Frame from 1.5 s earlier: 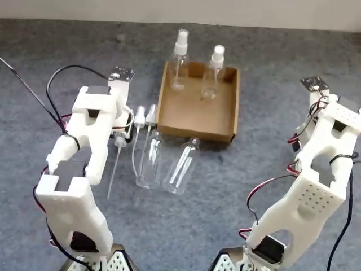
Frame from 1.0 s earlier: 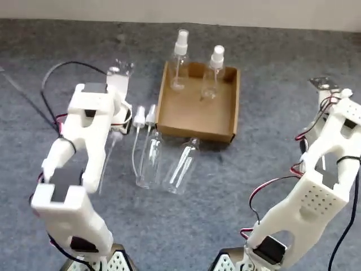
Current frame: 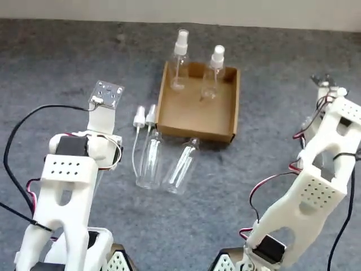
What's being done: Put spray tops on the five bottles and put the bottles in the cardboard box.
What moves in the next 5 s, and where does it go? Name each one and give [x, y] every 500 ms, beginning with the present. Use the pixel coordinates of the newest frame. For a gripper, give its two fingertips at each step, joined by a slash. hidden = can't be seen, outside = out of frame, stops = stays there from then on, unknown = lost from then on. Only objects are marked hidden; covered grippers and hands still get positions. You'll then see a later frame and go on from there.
white spray top with tube: [104, 156] [103, 155] [103, 155] [102, 155] [95, 126] [85, 98] [83, 101] [102, 113] [117, 120] [132, 126] [144, 130]
clear plastic bottle: [317, 144] [306, 135] [295, 126] [284, 117] hidden hidden [163, 174] [163, 173] [165, 173] [167, 172] [173, 171]
left gripper: [102, 137]/[115, 139] [102, 136]/[114, 138] [101, 135]/[113, 137] [100, 134]/[113, 136] [89, 110]/[105, 111] [73, 96]/[93, 92] [68, 99]/[87, 94] [89, 111]/[108, 107] [104, 118]/[123, 115] [119, 125]/[139, 124] [132, 129]/[152, 128]
right gripper: [305, 146]/[327, 137] [293, 136]/[316, 127] [281, 126]/[305, 117] [269, 116]/[294, 107] [196, 145]/[221, 132] [148, 165]/[172, 147] [133, 172]/[158, 151] [134, 170]/[158, 149] [137, 170]/[157, 146] [139, 169]/[157, 144] [144, 167]/[157, 139]

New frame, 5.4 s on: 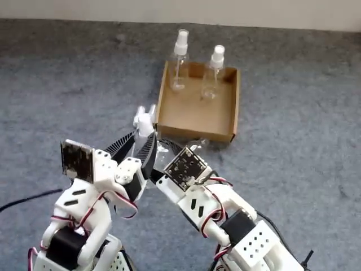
white spray top with tube: [148, 132] [152, 134] [152, 140] [152, 145] [151, 147] [150, 147] [149, 147] [151, 146] [151, 145] [151, 126] [150, 94]
clear plastic bottle: [177, 171] [180, 167] [179, 170] [177, 174] [177, 176] [177, 176] [177, 176] [177, 176] [177, 176] [173, 157] [167, 125]
left gripper: [136, 130]/[155, 132] [133, 135]/[161, 139] [125, 126]/[148, 128] [117, 116]/[136, 116] [111, 113]/[127, 113] [107, 115]/[121, 115] [104, 117]/[118, 118] [114, 119]/[131, 119] [119, 119]/[134, 120] [126, 124]/[145, 131] [136, 133]/[163, 148]
right gripper: [148, 167]/[161, 139] [151, 161]/[165, 134] [149, 163]/[164, 139] [147, 165]/[163, 143] [147, 165]/[162, 145] [146, 165]/[162, 145] [146, 165]/[161, 145] [146, 165]/[161, 145] [146, 165]/[161, 145] [145, 148]/[163, 130] [142, 119]/[167, 104]

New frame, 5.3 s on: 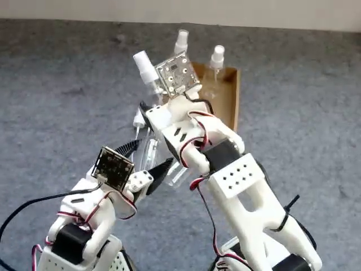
white spray top with tube: [149, 76] [166, 83] [183, 91] [184, 83] [182, 72] [176, 75] [172, 73] [172, 73] [173, 72] [173, 72] [175, 58]
clear plastic bottle: [164, 106] [175, 112] [186, 118] [186, 110] [183, 97] [178, 97] [175, 96] [175, 95] [175, 94] [175, 94] [176, 83]
left gripper: [142, 139]/[173, 158] [136, 135]/[169, 152] [130, 131]/[164, 146] [126, 128]/[149, 138] [121, 126]/[131, 129] stops
right gripper: [141, 102]/[169, 89] [154, 106]/[183, 95] [167, 110]/[197, 101] [168, 98]/[196, 92] [167, 81]/[192, 78] [162, 83]/[187, 79] [159, 82]/[184, 77] [159, 81]/[183, 76] [159, 81]/[184, 76] [159, 80]/[184, 76] [160, 71]/[186, 68]

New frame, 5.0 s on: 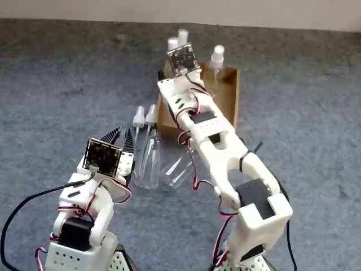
white spray top with tube: [175, 58] [174, 58] [169, 61] [162, 64] [155, 68] [148, 71] [150, 86] [161, 77] [175, 62] [180, 62] [181, 68]
clear plastic bottle: [176, 83] [176, 83] [172, 85] [168, 91] [163, 97] [159, 103] [159, 117] [164, 103] [172, 83] [179, 84] [181, 91]
left gripper: [122, 126]/[130, 128] [122, 126]/[130, 128] [122, 126]/[130, 128] [126, 126]/[142, 133] [129, 126]/[154, 138] [133, 126]/[166, 143] [132, 126]/[167, 146] [121, 124]/[151, 136] [110, 121]/[128, 124] [108, 121]/[116, 123] [109, 124]/[117, 126]
right gripper: [160, 71]/[186, 68] [160, 72]/[186, 68] [157, 73]/[182, 69] [150, 79]/[176, 73] [144, 85]/[171, 78] [137, 91]/[165, 82] [138, 104]/[167, 95] [146, 87]/[174, 82] [159, 64]/[184, 63] [167, 65]/[192, 65] [169, 75]/[193, 72]

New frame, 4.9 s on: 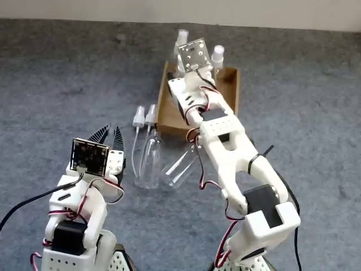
white spray top with tube: [182, 66] [177, 77] [178, 77] [178, 76] [178, 76] [178, 76] [178, 76] hidden hidden [178, 76] [178, 76]
clear plastic bottle: [181, 89] [179, 98] stops
left gripper: [109, 124]/[117, 126] [109, 124]/[117, 126] [109, 124]/[117, 126] [110, 124]/[118, 126] [111, 124]/[118, 126] [112, 124]/[118, 126] [112, 124]/[118, 126] [112, 124]/[118, 126] [102, 122]/[110, 123] [91, 124]/[101, 124] [100, 134]/[108, 136]
right gripper: [169, 73]/[193, 71] [166, 81]/[190, 78] [164, 81]/[191, 77] [164, 79]/[195, 75] [164, 77]/[197, 73] [164, 76]/[198, 72] [163, 67]/[199, 64] [164, 53]/[202, 50] [174, 64]/[211, 58] [182, 99]/[217, 92] [182, 135]/[212, 128]

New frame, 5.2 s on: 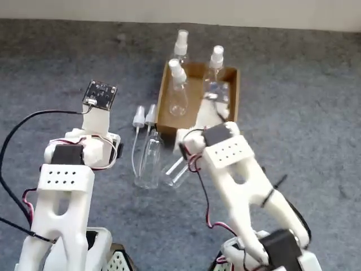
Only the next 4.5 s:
clear plastic bottle: [183, 165] [190, 166] [209, 171] [200, 176] [201, 177] [216, 181] hidden [291, 169] [293, 169] [295, 168]
white spray top with tube: [137, 134] [137, 134] [137, 134] [137, 134] [137, 134] [137, 134] [137, 134] [137, 134] [128, 135] [116, 135]
left gripper: [103, 139]/[111, 141] [103, 139]/[111, 141] [103, 139]/[111, 141] [103, 139]/[111, 141] [104, 144]/[112, 145] [104, 145]/[112, 146] [103, 126]/[115, 129] [122, 116]/[136, 118] [121, 117]/[134, 120] [113, 121]/[126, 124]
right gripper: [182, 149]/[209, 143] [179, 167]/[203, 160] [210, 172]/[229, 168] [228, 183]/[246, 178] [196, 164]/[213, 157] [202, 179]/[218, 172] [258, 175]/[273, 173] [271, 174]/[295, 165] [273, 175]/[300, 164] [277, 176]/[302, 164]

